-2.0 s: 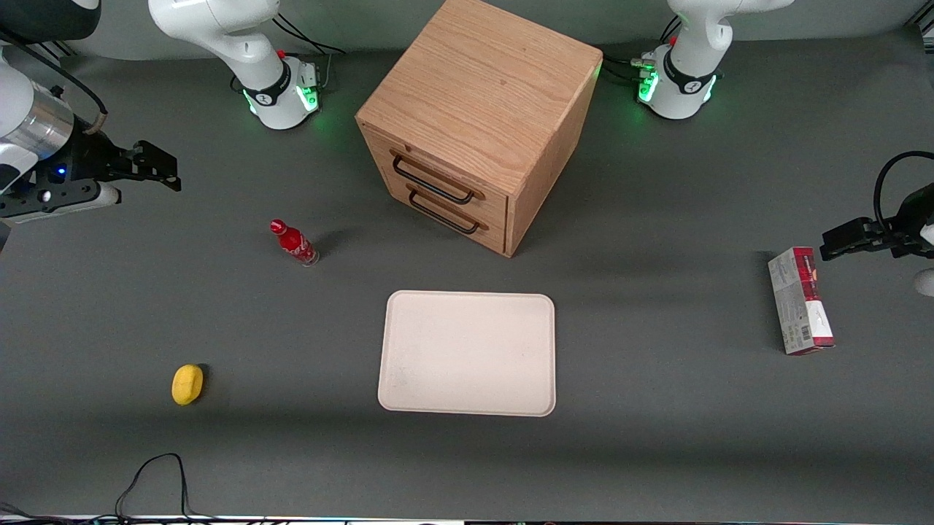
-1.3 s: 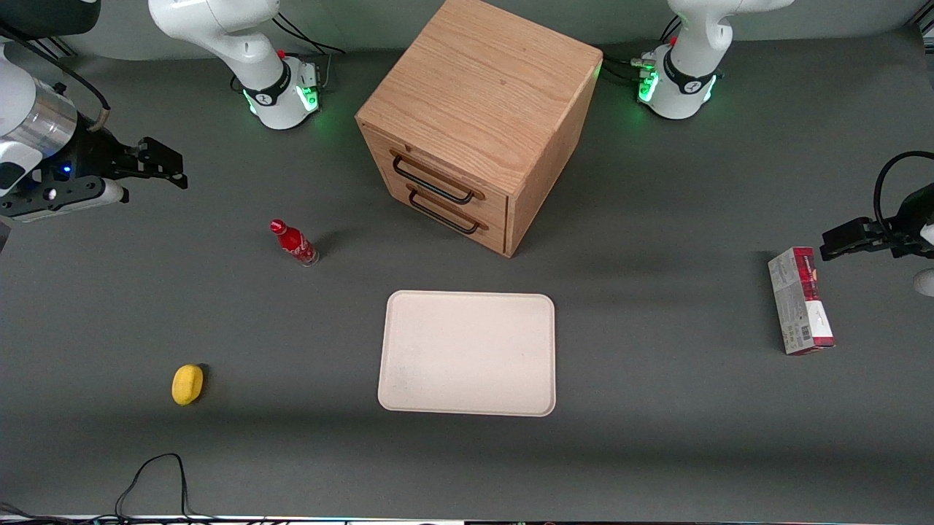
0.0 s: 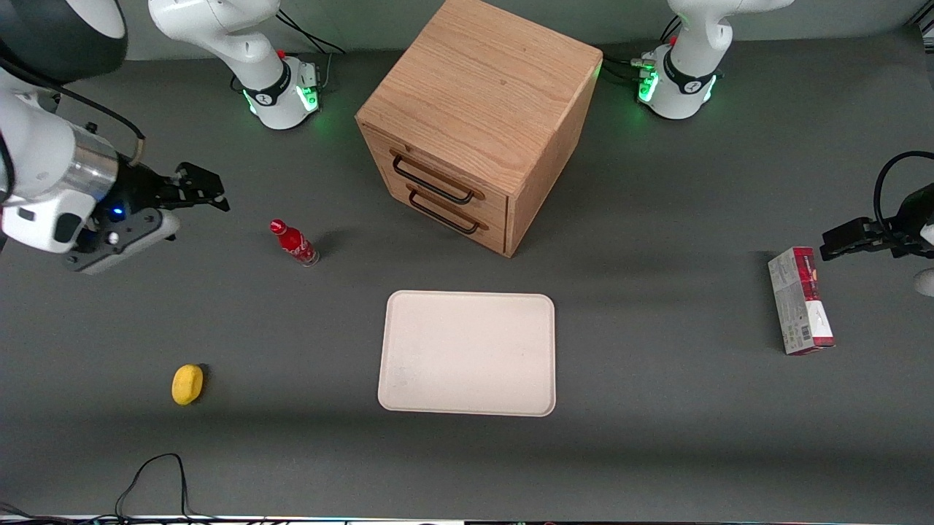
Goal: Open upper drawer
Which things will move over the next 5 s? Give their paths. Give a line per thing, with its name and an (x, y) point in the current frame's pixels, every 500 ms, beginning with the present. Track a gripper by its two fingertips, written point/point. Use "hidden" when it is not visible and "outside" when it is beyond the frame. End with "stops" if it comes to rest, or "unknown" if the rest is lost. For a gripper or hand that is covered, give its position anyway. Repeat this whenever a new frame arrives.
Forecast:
wooden upper drawer with black handle: (473, 120) (473, 120) (473, 120) (473, 120) (473, 120) (473, 120) (473, 120) (471, 122) (464, 133) (454, 148) (446, 160)
gripper: (176, 234)/(226, 207) (276, 240)/(313, 201) (352, 234)/(381, 192) (391, 222)/(414, 180) (403, 217)/(424, 176) (411, 217)/(431, 175) (412, 222)/(432, 182) (412, 224)/(432, 185) (403, 241)/(424, 201) (386, 256)/(409, 216) (379, 268)/(404, 229)

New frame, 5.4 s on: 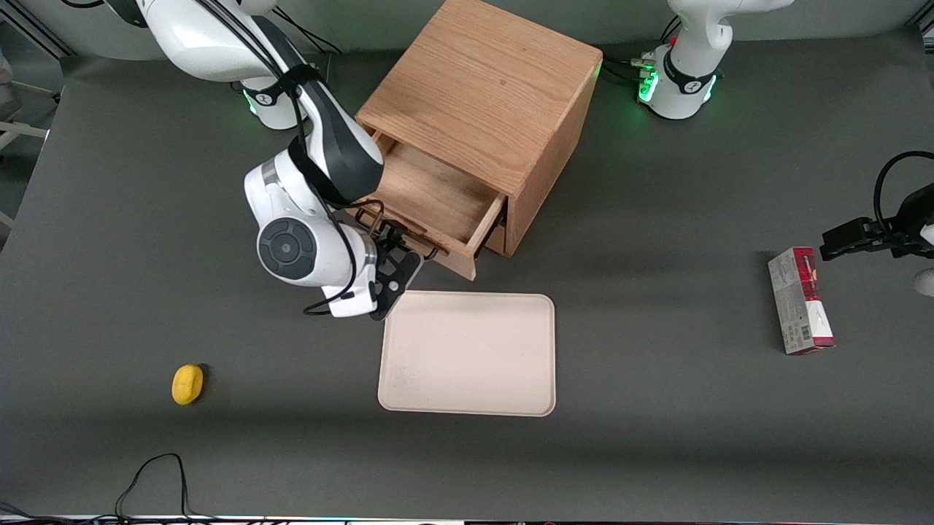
wooden upper drawer with black handle: (439, 169) (430, 183) (421, 196) (413, 208) (406, 219) (403, 225) stops
gripper: (375, 280)/(400, 242) (362, 298)/(388, 260) (354, 309)/(382, 272) (338, 321)/(367, 284) (326, 329)/(356, 294) (324, 339)/(354, 304) (318, 344)/(350, 309) (303, 324)/(334, 285) (205, 282)/(247, 245) (153, 223)/(202, 200) (132, 217)/(183, 199)

